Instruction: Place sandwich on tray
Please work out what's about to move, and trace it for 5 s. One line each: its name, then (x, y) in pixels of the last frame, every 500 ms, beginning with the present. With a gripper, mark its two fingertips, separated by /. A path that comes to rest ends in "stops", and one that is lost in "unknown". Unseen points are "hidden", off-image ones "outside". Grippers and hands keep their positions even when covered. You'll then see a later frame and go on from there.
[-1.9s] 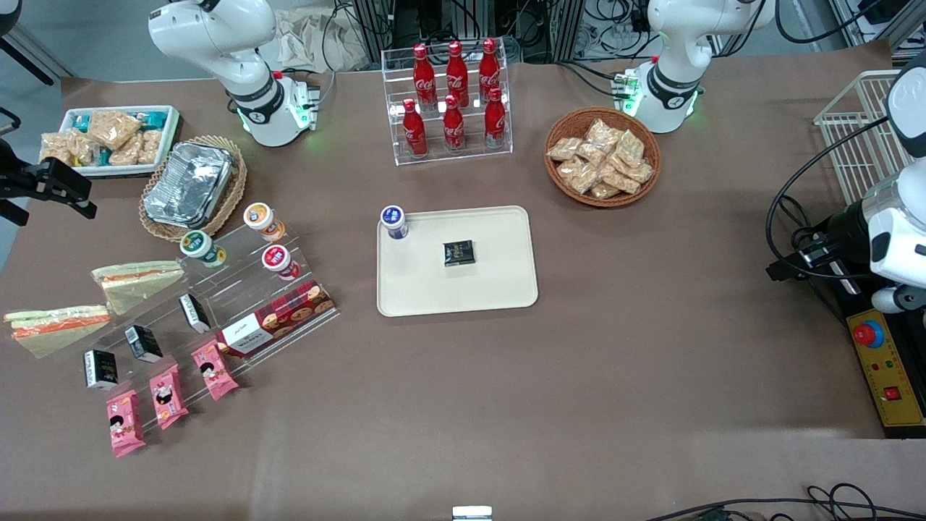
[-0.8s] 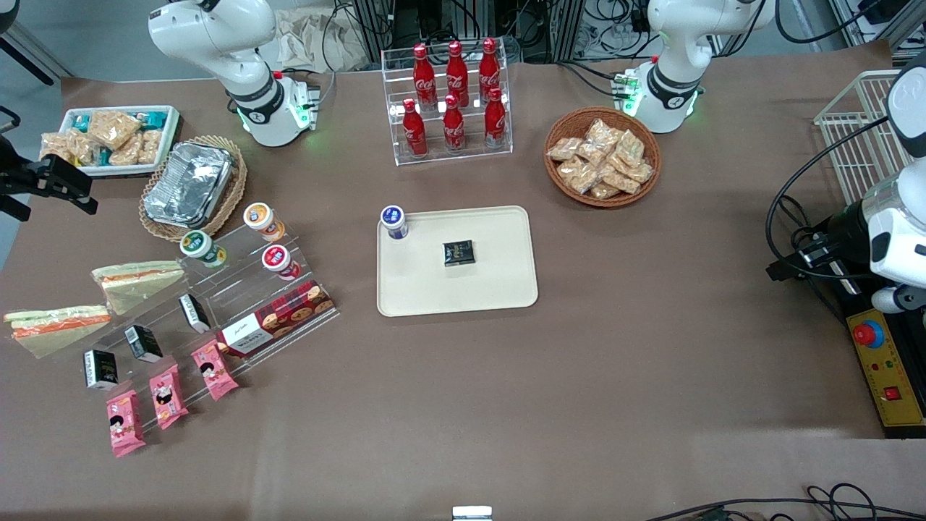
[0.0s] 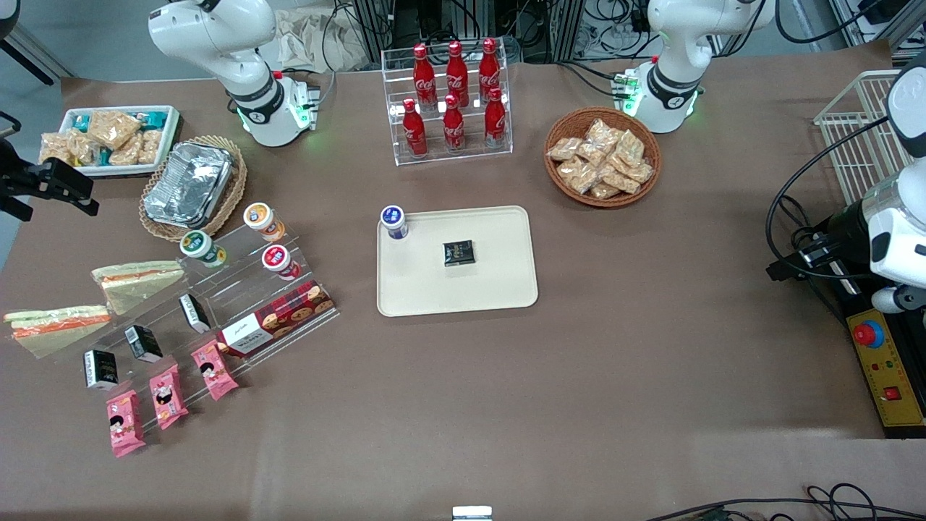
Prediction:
wrapped triangular sandwich: (58, 327) (58, 327) (58, 327) (58, 327) (58, 327) (58, 327) (58, 327) (59, 327) (60, 327) (44, 324) (15, 320)
gripper: (35, 215)/(96, 211) (12, 211)/(68, 216) outside/(19, 243) outside/(4, 283) (2, 279)/(4, 323) (27, 295)/(28, 338) (36, 295)/(37, 337) (40, 305)/(41, 346) (45, 314)/(48, 345) (39, 321)/(42, 337) outside

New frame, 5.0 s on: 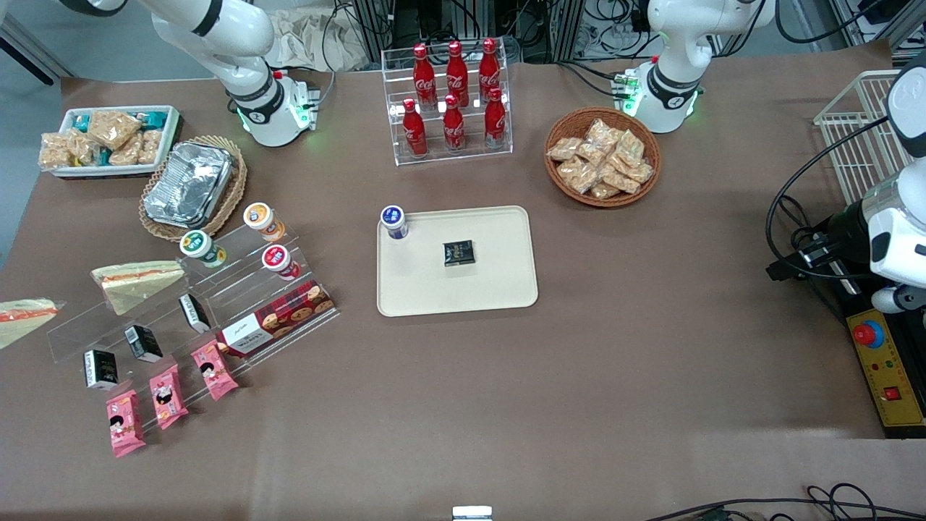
wrapped triangular sandwich: (14, 320) (31, 320) (121, 314) (252, 308) (358, 305) (430, 308) (445, 294) (455, 284) stops
gripper: outside (11, 318)/(14, 327) (114, 314)/(121, 319) (250, 295)/(261, 296) (368, 281)/(378, 279) (416, 302)/(422, 297) (448, 298)/(450, 291) (461, 287)/(462, 279) (458, 295)/(461, 272) (459, 301)/(463, 265) (461, 295)/(466, 258)

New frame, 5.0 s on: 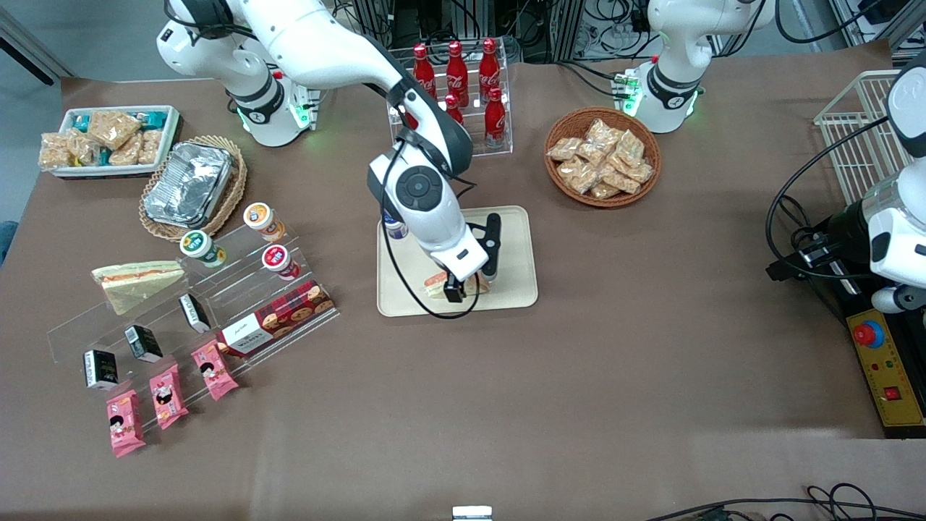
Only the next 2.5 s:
gripper: (460, 295)/(465, 258) (409, 312)/(422, 271) (299, 327)/(325, 284) (156, 317)/(198, 277) (95, 258)/(145, 242) (21, 224)/(80, 219)

